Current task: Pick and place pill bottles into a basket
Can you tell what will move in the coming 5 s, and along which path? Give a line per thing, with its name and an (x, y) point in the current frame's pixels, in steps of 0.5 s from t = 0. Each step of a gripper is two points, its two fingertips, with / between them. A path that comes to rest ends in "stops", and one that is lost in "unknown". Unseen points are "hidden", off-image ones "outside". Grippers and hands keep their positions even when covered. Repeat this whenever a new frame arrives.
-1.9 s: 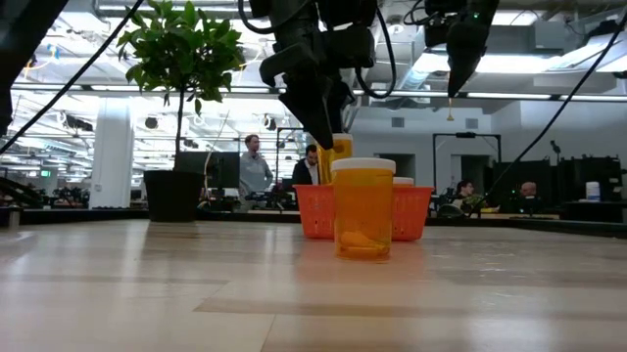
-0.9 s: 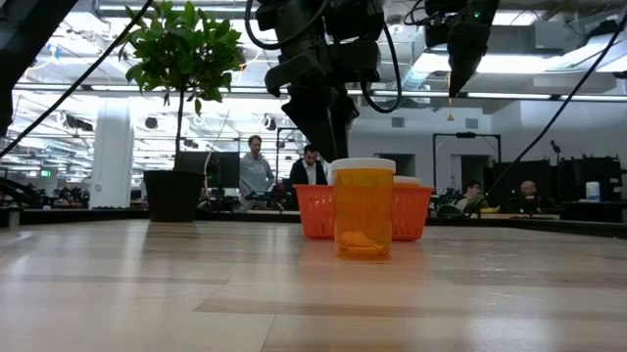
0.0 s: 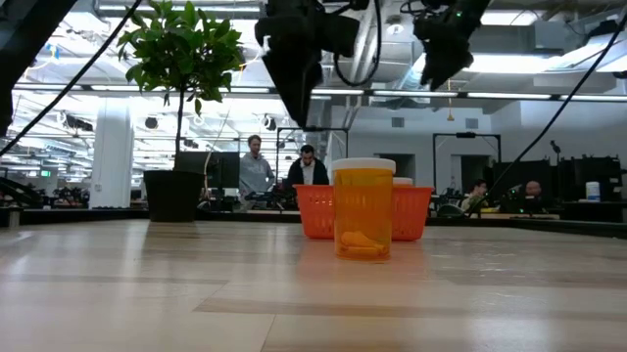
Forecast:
robot's left gripper: (299, 125)/(294, 119) (276, 92)/(277, 86) (249, 117)/(254, 113) (237, 118)/(237, 114) (236, 120)/(235, 117) (222, 121)/(218, 119) (217, 60)/(213, 42) (219, 51)/(206, 26) (219, 64)/(205, 41) stops
robot's right gripper: (421, 85)/(430, 90) (382, 69)/(390, 77) (362, 109)/(361, 114) (352, 140)/(349, 143) (341, 150)/(338, 150) (333, 150)/(331, 151) (328, 149)/(327, 150) (326, 148)/(325, 149) (338, 163)/(336, 163) (339, 164)/(337, 163) (342, 184)/(339, 181)

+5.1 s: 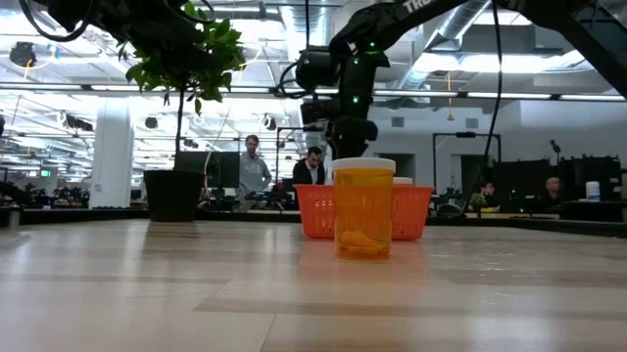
robot's right gripper: (339, 182)/(336, 179) (336, 177)/(333, 176) (336, 181)/(332, 179) (335, 180)/(330, 179) (334, 180)/(328, 178) (336, 191)/(330, 188) (334, 190)/(328, 188) (334, 190)/(327, 188) (340, 208)/(333, 204) stops

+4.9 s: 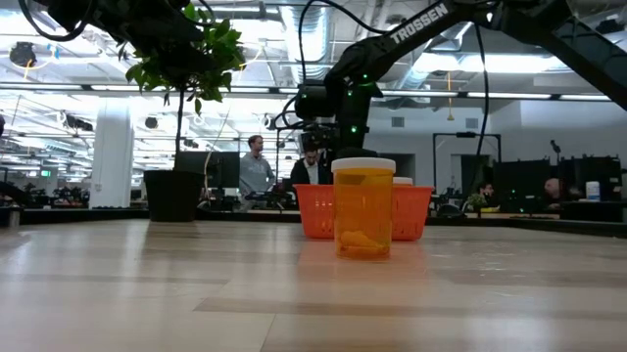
small amber pill bottle: hidden hidden hidden hidden (358, 138) (384, 137) (398, 140) (392, 147) (387, 154) stops
robot's right gripper: (339, 208)/(332, 205) (341, 208)/(335, 205) (337, 193)/(332, 191) (346, 154)/(339, 154) (358, 118)/(348, 122) (403, 113)/(386, 121) (406, 141)/(389, 147) (398, 144)/(381, 149) (402, 154)/(384, 159) stops

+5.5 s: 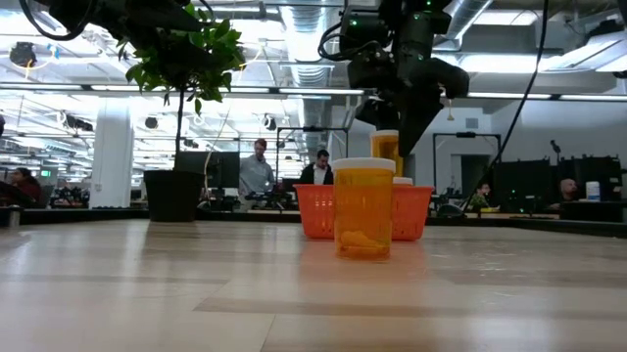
small amber pill bottle: (386, 157) (392, 167) (392, 173) hidden hidden hidden hidden hidden hidden hidden hidden
robot's left gripper: (216, 60)/(203, 30) (216, 60)/(203, 30) (217, 60)/(204, 30) (217, 60)/(204, 30) (217, 60)/(204, 30) (216, 62)/(205, 30) (215, 69)/(209, 37) (227, 47)/(219, 13) (222, 40)/outside (219, 43)/outside (216, 46)/(207, 1)
robot's right gripper: (401, 156)/(387, 161) (408, 167)/(392, 170) (408, 173)/(391, 175) (407, 172)/(390, 174) (410, 171)/(391, 175) (381, 136)/(370, 135) (397, 95)/(390, 99) (410, 50)/(398, 63) (437, 31)/(428, 59) outside/(391, 7) (360, 47)/(363, 97)

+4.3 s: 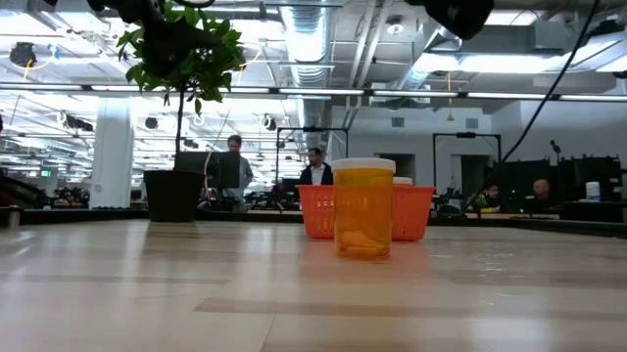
robot's left gripper: (220, 41)/outside (217, 43)/outside (214, 49)/(206, 4) (214, 49)/(205, 5) (214, 49)/(206, 5) (214, 49)/(206, 5) (214, 49)/(206, 5) (214, 49)/(206, 5) (202, 69)/(195, 28) stops
robot's right gripper: outside (367, 23)/(372, 77) (383, 129)/(376, 156) (393, 142)/(382, 163) (385, 145)/(375, 164) (391, 143)/(373, 161) (386, 144)/(369, 161) (364, 122)/(347, 146) (353, 117)/(339, 141) (362, 128)/(353, 150) (382, 129)/(367, 156)

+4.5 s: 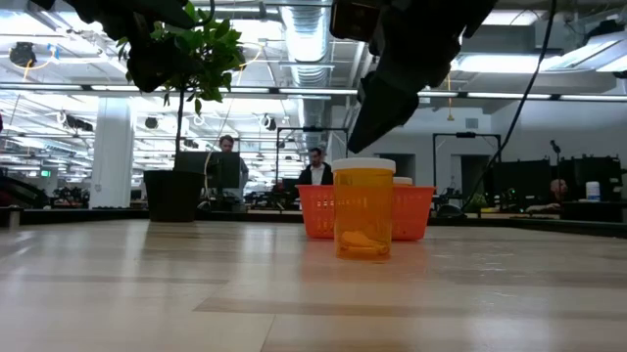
large amber pill bottle: (363, 208) (364, 208) (364, 208) (323, 215) (282, 223) stops
robot's left gripper: (201, 70)/(194, 30) (202, 71)/(194, 32) (203, 72)/(196, 34) (201, 75)/(194, 37) (202, 80)/(196, 43) (188, 33)/outside (209, 47)/outside (253, 92)/(217, 58) (277, 134)/(240, 119) (286, 150)/(245, 133) (290, 150)/(249, 139)
robot's right gripper: (362, 128)/(353, 150) (382, 129)/(367, 156) (393, 129)/(361, 149) (399, 185)/(359, 188) (364, 185)/(334, 187) (348, 130)/(353, 163) (482, 152)/(448, 160) (527, 120)/(493, 119) (504, 52)/(500, 71) (522, 76)/(518, 90) (527, 84)/(520, 94)

